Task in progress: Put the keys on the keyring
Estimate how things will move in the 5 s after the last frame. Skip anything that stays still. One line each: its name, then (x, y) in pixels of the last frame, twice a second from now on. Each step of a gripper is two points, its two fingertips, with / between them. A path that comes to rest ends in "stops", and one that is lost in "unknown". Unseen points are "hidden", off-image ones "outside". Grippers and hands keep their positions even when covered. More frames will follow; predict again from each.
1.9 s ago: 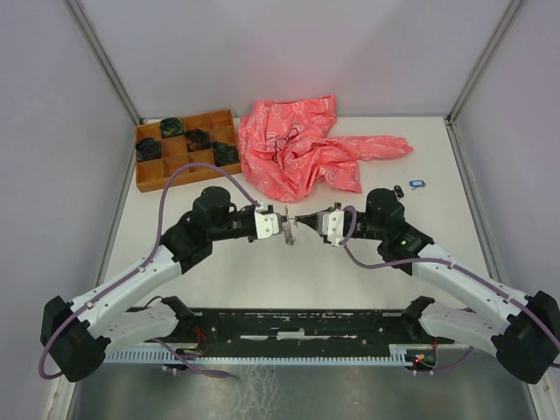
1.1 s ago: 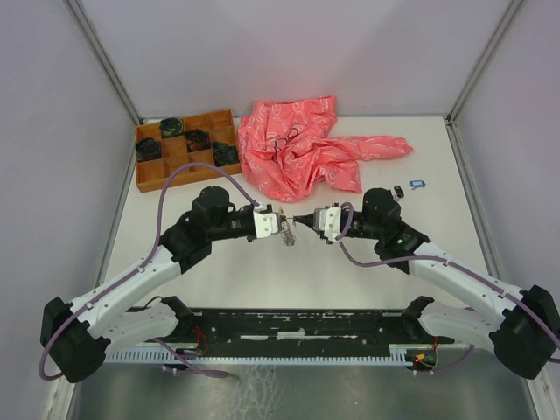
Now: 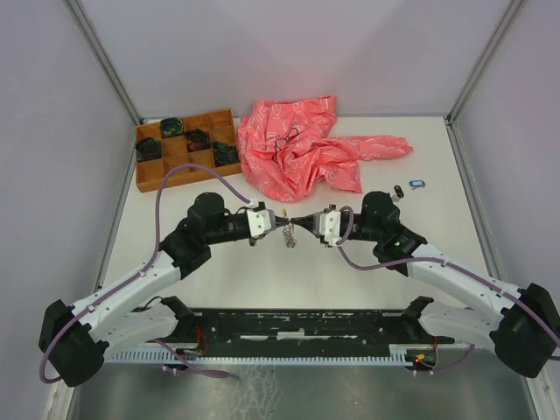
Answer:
metal keyring with small rings: (289, 231) (289, 231) (290, 232) (279, 230) (277, 234) (277, 235) (277, 235) (280, 238) (286, 244) (290, 247) (291, 247)
key with yellow tag: (293, 225) (298, 226) (304, 228) (323, 240) (330, 239) (333, 237) (334, 236) (334, 235) (333, 235) hidden hidden
robot's left gripper: (289, 222)/(289, 222) (292, 212)/(292, 212) (290, 217)/(290, 217) (280, 217)/(280, 217) (277, 221)/(277, 221) (276, 222)/(276, 222) (276, 223)/(276, 223) (280, 226)/(280, 226) (286, 232)/(286, 232) (289, 235)/(289, 235) (290, 236)/(290, 236)
robot's right gripper: (291, 220)/(291, 220) (299, 226)/(299, 226) (302, 222)/(302, 222) (321, 232)/(321, 232) (334, 233)/(334, 233) (328, 225)/(328, 225) (323, 221)/(326, 220) (306, 222)/(312, 213) (300, 238)/(301, 229) (294, 240)/(294, 234) (293, 240)/(293, 235)

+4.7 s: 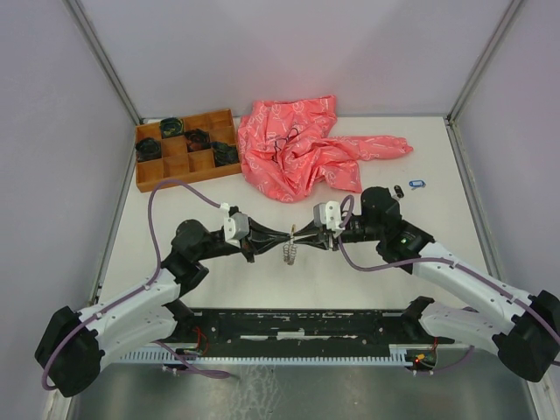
metal keyring with small rings: (291, 247) (292, 248) (294, 249) (296, 251) (296, 254) (298, 257) (293, 252) (288, 244) (289, 237) (289, 229) (290, 229)
robot's left gripper: (290, 236)/(290, 236) (291, 236)/(291, 236) (291, 233)/(291, 233) (292, 240)/(293, 241) (295, 243)/(295, 244) (298, 248)/(298, 248) (294, 245)/(294, 245) (288, 234)/(288, 234) (289, 226)/(289, 226) (289, 218)/(289, 218) (291, 219)/(291, 219)
robot's right gripper: (294, 241)/(293, 235) (293, 239)/(293, 236) (294, 236)/(294, 236) (299, 242)/(299, 242) (300, 245)/(300, 245) (301, 248)/(301, 248) (306, 244)/(305, 233) (313, 231)/(322, 217) (301, 224)/(308, 212) (298, 219)/(303, 209) (293, 216)/(297, 208)

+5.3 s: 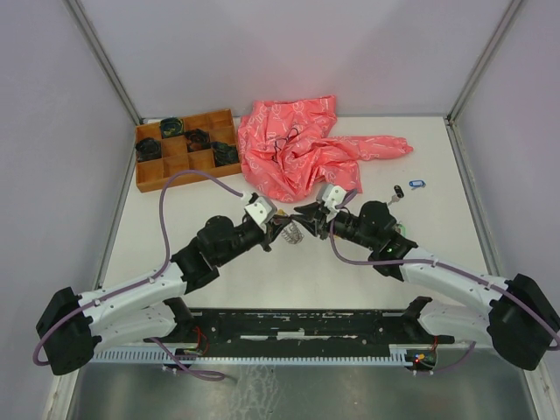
metal keyring with small rings: (291, 229) (290, 227) (292, 231) (292, 233) (291, 231) (286, 234) (281, 237) (276, 239) (276, 234) (275, 228) (275, 222)
robot's left gripper: (291, 219)/(291, 219) (292, 218)/(292, 218) (292, 219)/(294, 221) (292, 223)/(292, 223) (291, 223)/(291, 223) (284, 222)/(284, 222) (276, 220)/(276, 220) (274, 231)/(274, 231) (271, 226)/(271, 226) (274, 213)/(274, 213) (276, 212)/(276, 212)
robot's right gripper: (291, 215)/(294, 209) (292, 211)/(292, 211) (292, 216)/(292, 216) (293, 218)/(293, 218) (292, 220)/(294, 217) (309, 217)/(315, 206) (324, 228)/(331, 220) (328, 226)/(336, 220) (321, 223)/(327, 218) (300, 211)/(305, 203) (281, 214)/(284, 208)

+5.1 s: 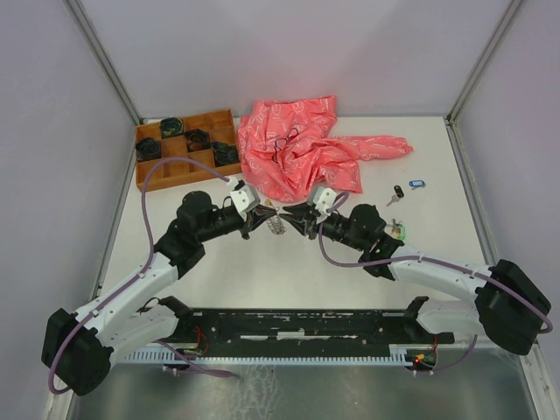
metal keyring with small rings: (275, 220) (279, 225) (277, 223) (280, 219) (284, 217) (281, 228) (276, 230) (279, 226) hidden (286, 222) (285, 223)
robot's left gripper: (276, 212)/(276, 212) (278, 214)/(278, 214) (277, 213)/(277, 213) (274, 212)/(275, 212) (271, 210)/(276, 220) (273, 211)/(277, 219) (277, 213)/(278, 216) (282, 213)/(282, 213) (280, 204)/(283, 205) (258, 196)/(270, 200) (271, 203)/(280, 210)
robot's right gripper: (280, 214)/(282, 208) (279, 209)/(280, 207) (279, 206)/(279, 206) (284, 201)/(284, 201) (283, 206)/(283, 206) (281, 212)/(281, 212) (281, 215)/(281, 215) (282, 210)/(282, 210) (286, 200)/(286, 200) (288, 202)/(288, 202) (289, 205)/(289, 205)

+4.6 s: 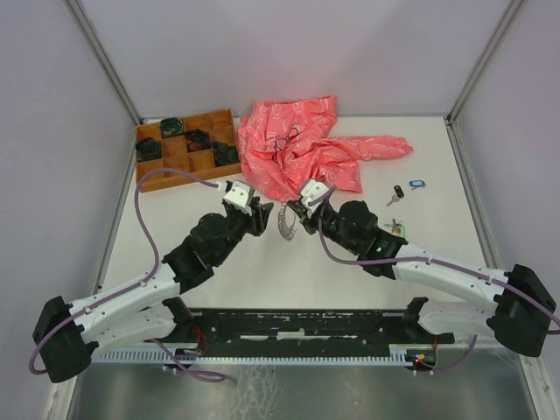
metal keyring with small rings: (286, 222) (284, 224) (282, 225) (281, 229) (280, 231) stops
robot's left gripper: (261, 198)/(273, 203) (275, 205)/(282, 213) (281, 214)/(284, 221) (279, 215)/(282, 222) (279, 219)/(281, 224) stops
robot's right gripper: (289, 201)/(289, 201) (288, 208)/(288, 208) (286, 212)/(286, 212) (284, 217)/(284, 217) stops

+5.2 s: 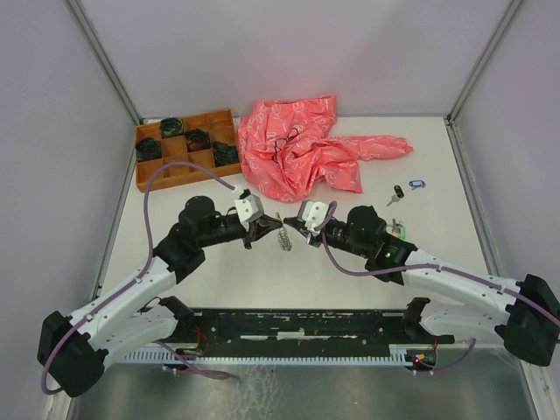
metal keyring with small rings: (283, 234) (275, 231) (267, 229) (260, 227) stops
robot's left gripper: (282, 223)/(282, 223) (276, 218)/(276, 218) (266, 216)/(266, 216) (259, 215)/(259, 215) stops
robot's right gripper: (284, 220)/(284, 220) (288, 222)/(292, 212) (313, 224)/(320, 216) (319, 228)/(325, 223) (320, 226)/(325, 222) (322, 227)/(327, 224) (325, 225)/(326, 224) (323, 227)/(323, 227) (324, 235)/(324, 235) (326, 237)/(326, 237) (328, 240)/(329, 239)

